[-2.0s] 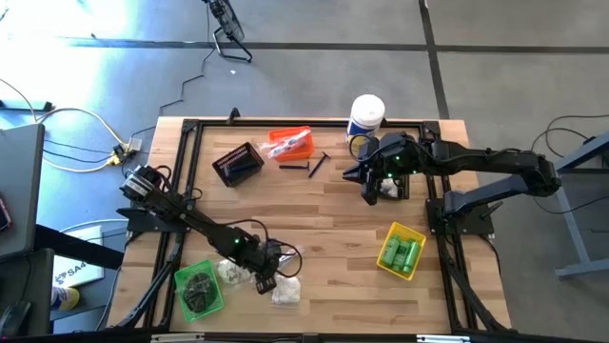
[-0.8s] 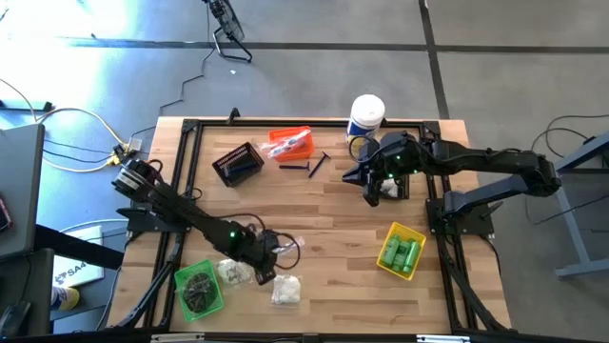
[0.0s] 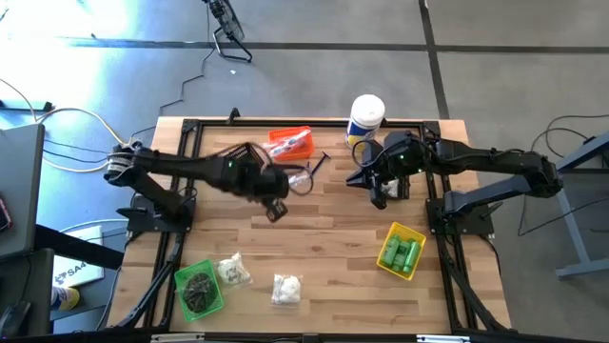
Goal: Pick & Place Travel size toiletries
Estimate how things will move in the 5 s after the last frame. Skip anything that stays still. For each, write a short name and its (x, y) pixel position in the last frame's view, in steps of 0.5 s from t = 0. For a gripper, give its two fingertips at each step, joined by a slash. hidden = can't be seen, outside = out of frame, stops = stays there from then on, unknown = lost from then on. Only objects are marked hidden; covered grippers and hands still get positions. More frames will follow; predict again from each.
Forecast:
wrapped toothbrush: (290, 185) (294, 136) stops
robot's left gripper: (275, 192)/(275, 192) (278, 142)/(278, 142) (286, 128)/(286, 128) (287, 137)/(287, 137) (286, 140)/(286, 140) (284, 140)/(285, 142) (284, 130)/(288, 136) (293, 141)/(299, 147) (308, 162)/(314, 167) (309, 169)/(316, 174) (309, 178)/(316, 182)

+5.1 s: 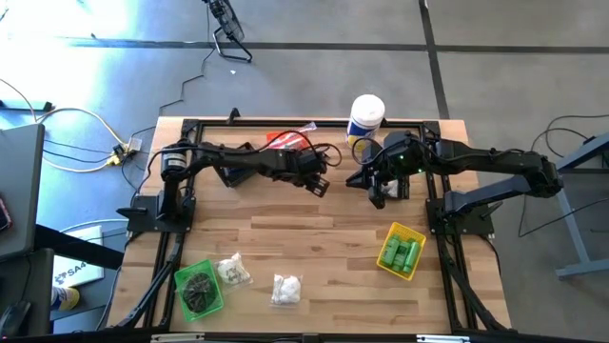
robot's left gripper: (308, 176)/(315, 180) (310, 179)/(317, 183) (308, 174)/(315, 178) (308, 176)/(315, 180) (308, 175)/(315, 179) (311, 177)/(313, 179) (311, 180)/(313, 181) (306, 187)/(308, 189) (295, 188)/(297, 189) (263, 188)/(265, 190) (237, 180)/(239, 181)

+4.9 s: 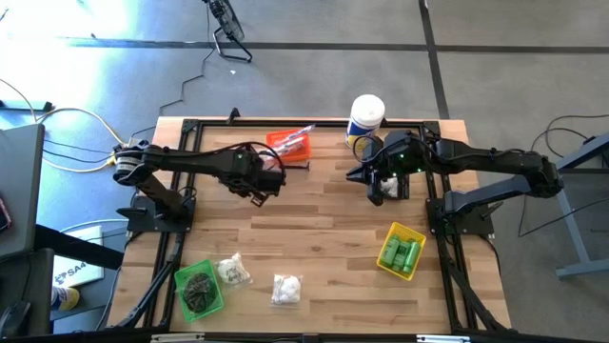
robot's left gripper: (237, 182)/(239, 184) (234, 177)/(234, 177) (232, 173)/(232, 173) (240, 156)/(240, 156) (242, 133)/(249, 136) (242, 123)/(252, 126) (246, 127)/(256, 130) (246, 131)/(256, 134) (246, 132)/(255, 135) (249, 133)/(252, 134) (248, 134)/(249, 134)

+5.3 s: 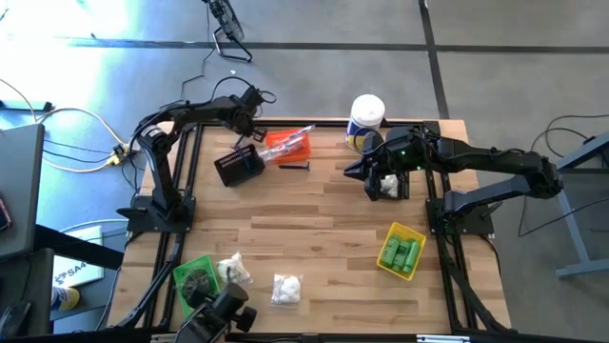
dark blue razor: (241, 139) (234, 135) (231, 148) (237, 166) (239, 171) (241, 173) (241, 173) hidden hidden hidden hidden
robot's left gripper: (245, 131)/(247, 131) (240, 118)/(242, 118) (244, 139)/(245, 140) (246, 158)/(247, 159) (247, 156)/(250, 159) (249, 150)/(256, 155) (273, 150)/(279, 155) (298, 169)/(298, 169) (304, 185)/(304, 185) (280, 187)/(280, 187) (271, 181)/(271, 181)
robot's right gripper: (344, 173)/(345, 171) (344, 172)/(344, 170) (341, 170)/(341, 168) (341, 170)/(341, 167) (340, 168)/(340, 166) (340, 168)/(340, 166) (339, 168)/(339, 165) (340, 169)/(340, 166) (342, 172)/(342, 169) (326, 174)/(326, 172) (312, 178)/(313, 177)

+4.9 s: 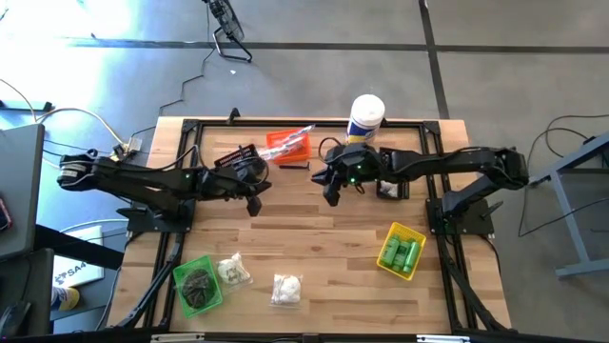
robot's left gripper: (271, 183)/(271, 183) (279, 175)/(279, 175) (286, 172)/(286, 172) (288, 161)/(288, 161) (288, 156)/(288, 156) (290, 152)/(290, 152) (295, 159)/(295, 159) (299, 167)/(299, 167) (299, 167)/(299, 169) (299, 161)/(303, 171) (306, 162)/(309, 173)
robot's right gripper: (312, 179)/(312, 177) (312, 178)/(313, 176) (309, 178)/(310, 176) (320, 168)/(320, 166) (325, 165)/(325, 163) stops

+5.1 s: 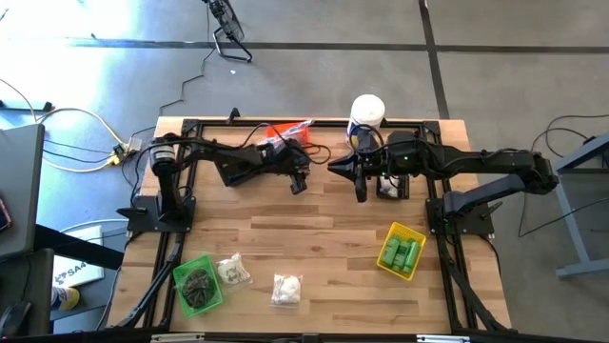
robot's left gripper: (305, 163)/(309, 173) (304, 161)/(308, 171) (303, 162)/(307, 172) (302, 165)/(307, 174) (304, 163)/(307, 169) (304, 165)/(304, 165) (304, 170)/(304, 170) (300, 163)/(300, 163) (277, 162)/(277, 162) (265, 157)/(265, 157) (247, 158)/(247, 158)

